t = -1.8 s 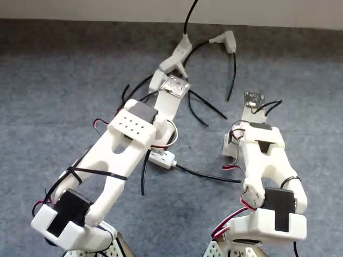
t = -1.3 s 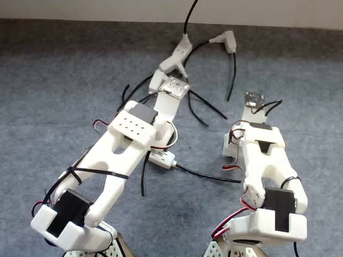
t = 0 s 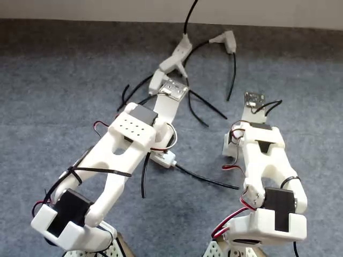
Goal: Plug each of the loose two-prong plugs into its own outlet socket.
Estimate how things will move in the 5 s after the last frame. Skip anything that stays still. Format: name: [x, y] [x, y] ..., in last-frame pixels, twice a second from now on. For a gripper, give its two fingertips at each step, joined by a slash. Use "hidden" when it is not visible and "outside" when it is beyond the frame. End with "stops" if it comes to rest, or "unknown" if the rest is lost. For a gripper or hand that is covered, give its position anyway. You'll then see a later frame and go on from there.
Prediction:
white two-prong plug with black cord: [154, 153] [153, 154] [152, 155] [151, 156] [152, 156] [153, 155] [153, 155] [153, 155] hidden [147, 163] [153, 147]
left gripper: [149, 153]/[160, 156] [148, 154]/[159, 157] [146, 155]/[157, 159] [144, 153]/[156, 157] [141, 139]/[155, 144] [137, 125]/[154, 130] [111, 87]/[140, 89] [104, 100]/[128, 102] [99, 100]/[122, 100] stops
right gripper: [232, 150]/[247, 152] [232, 150]/[247, 152] [232, 150]/[247, 152] [232, 150]/[247, 152] [232, 150]/[247, 152] [232, 150]/[248, 152] [223, 149]/[241, 149] [191, 156]/[206, 148] [162, 169]/[173, 155] [154, 171]/[163, 160] [161, 153]/[170, 143]

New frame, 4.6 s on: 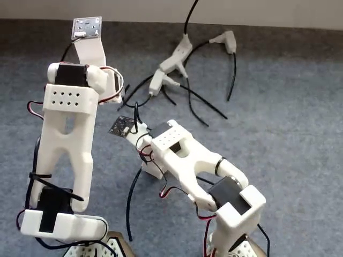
white two-prong plug with black cord: [147, 163] [154, 143] [171, 118] [188, 92] [204, 66] stops
left gripper: [98, 101]/[121, 100] [98, 101]/[121, 100] [100, 102]/[123, 102] [102, 104]/[126, 104] [105, 106]/[128, 106] [98, 95]/[127, 93] [78, 113]/[108, 111] [68, 137]/[96, 134] [87, 142]/[111, 142] [100, 160]/[122, 159] [104, 171]/[125, 170]
right gripper: [154, 171]/[162, 161] [162, 149]/[172, 139] [179, 123]/[190, 114] [196, 97]/[207, 88] [212, 71]/[225, 62] [220, 62]/[239, 52] [229, 48]/[255, 39] [248, 25]/[285, 22] [284, 7]/[328, 15] [325, 89]/[342, 114] [296, 141]/[332, 157]

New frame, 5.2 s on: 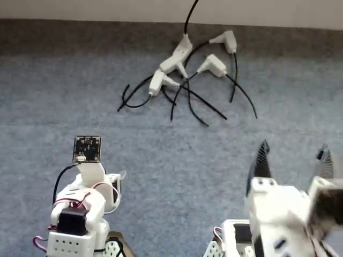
left gripper: [104, 172]/[125, 171] [105, 175]/[126, 175] [106, 179]/[126, 179] [107, 180]/[124, 181] [107, 180]/[114, 183] stops
right gripper: [265, 140]/[325, 145] [232, 151]/[270, 156] [224, 175]/[250, 177] [223, 181]/[247, 183] [222, 183]/[246, 185] [225, 174]/[249, 176] [222, 186]/[245, 188] stops

